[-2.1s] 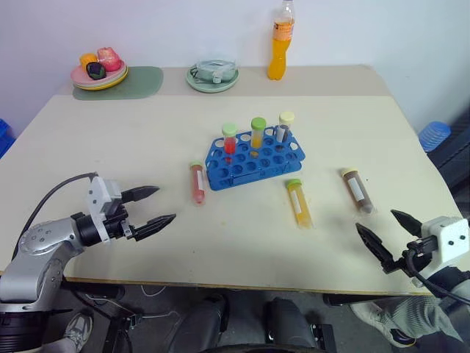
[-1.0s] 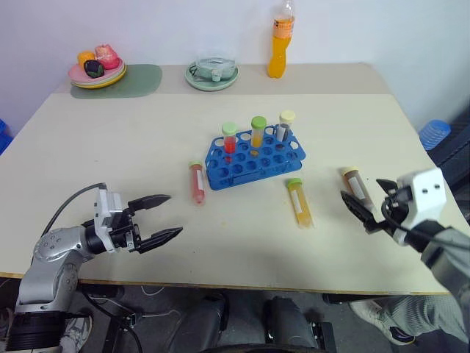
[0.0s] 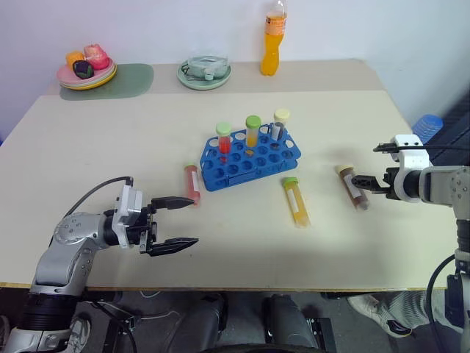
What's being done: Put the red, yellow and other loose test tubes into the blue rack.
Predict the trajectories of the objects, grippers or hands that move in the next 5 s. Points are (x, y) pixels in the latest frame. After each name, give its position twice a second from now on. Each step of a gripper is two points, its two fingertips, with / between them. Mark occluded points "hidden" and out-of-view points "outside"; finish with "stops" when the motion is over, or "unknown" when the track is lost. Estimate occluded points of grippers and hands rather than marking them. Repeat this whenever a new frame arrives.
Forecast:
brown test tube with cream cap: (353, 188) (353, 188) (348, 179) (312, 149) (300, 125) (285, 125) (286, 128) (284, 134) (279, 143) stops
yellow test tube with green cap: (296, 201) (296, 201) (296, 201) (295, 201) (292, 199) (288, 199) stops
left gripper: (195, 201)/(199, 240) (199, 201)/(203, 240) (200, 201)/(206, 239) (201, 189)/(212, 221) (204, 167)/(222, 193) (203, 170)/(223, 193) (197, 172)/(218, 196) (197, 170)/(219, 193) (196, 171)/(217, 194) (199, 179)/(214, 206) (205, 189)/(214, 221)
right gripper: (352, 181)/(356, 179) (345, 185)/(350, 180) (337, 178)/(345, 170) (302, 147)/(319, 139) (292, 116)/(308, 115) (278, 116)/(294, 116) (279, 118)/(294, 119) (277, 125)/(293, 125) (270, 131)/(294, 126) (285, 147)/(308, 136) (294, 179)/(302, 178)

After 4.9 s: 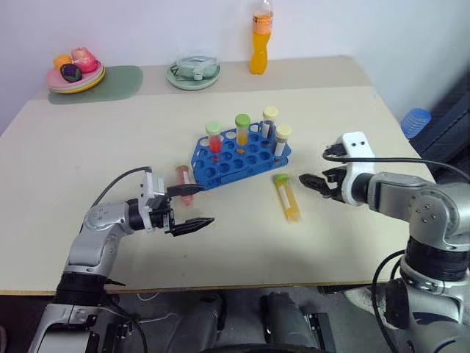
yellow test tube with green cap: (286, 198) (286, 198) (283, 197) (266, 154) (259, 134) (251, 137) (248, 138) (250, 139) (252, 143) (253, 148) (253, 151)
left gripper: (205, 188)/(214, 219) (203, 195)/(211, 228) (202, 199)/(209, 233) (201, 195)/(211, 226) (196, 187)/(212, 213) (189, 186)/(207, 211) (185, 187)/(204, 210) (184, 186)/(204, 209) (187, 181)/(207, 204) (189, 172)/(201, 190) (190, 158)/(191, 168)
right gripper: (299, 177)/(307, 176) (274, 188)/(281, 185) (275, 196)/(281, 190) (256, 153)/(270, 142) (250, 130)/(266, 122) (242, 133)/(259, 128) (240, 133)/(256, 129) (241, 136)/(260, 130) (237, 142)/(263, 131) (258, 158)/(283, 139) (291, 180)/(312, 150)

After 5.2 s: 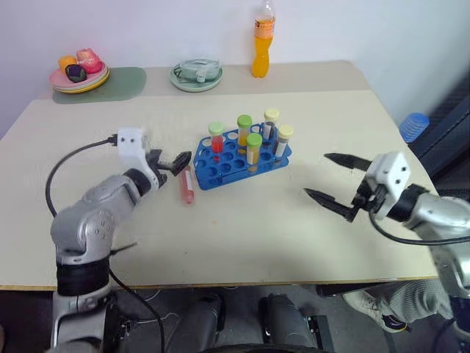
brown test tube with cream cap: (282, 144) (288, 144) (291, 144) stops
yellow test tube with green cap: (253, 153) (259, 152) (262, 152) (263, 152) stops
red test tube with light green cap: (187, 183) (190, 183) (189, 182) (180, 185) (175, 178) (201, 156) (235, 153) (239, 149) (240, 150) (239, 158) (238, 161)
left gripper: (191, 152)/(187, 160) (200, 161)/(201, 168) (193, 163)/(198, 174) (184, 167)/(192, 177) (180, 163)/(189, 170) (204, 146)/(212, 152) (233, 141)/(246, 150) (236, 137)/(250, 145) (236, 140)/(250, 146) (236, 144)/(253, 157) (218, 158)/(234, 175)
right gripper: (304, 189)/(324, 155) (307, 190)/(325, 154) (306, 198)/(321, 160) (302, 196)/(315, 159) (298, 194)/(311, 157) (307, 200)/(325, 167) (321, 207)/(345, 179) (324, 203)/(351, 175) (326, 200)/(354, 173) (326, 198)/(355, 170) (335, 204)/(366, 181)

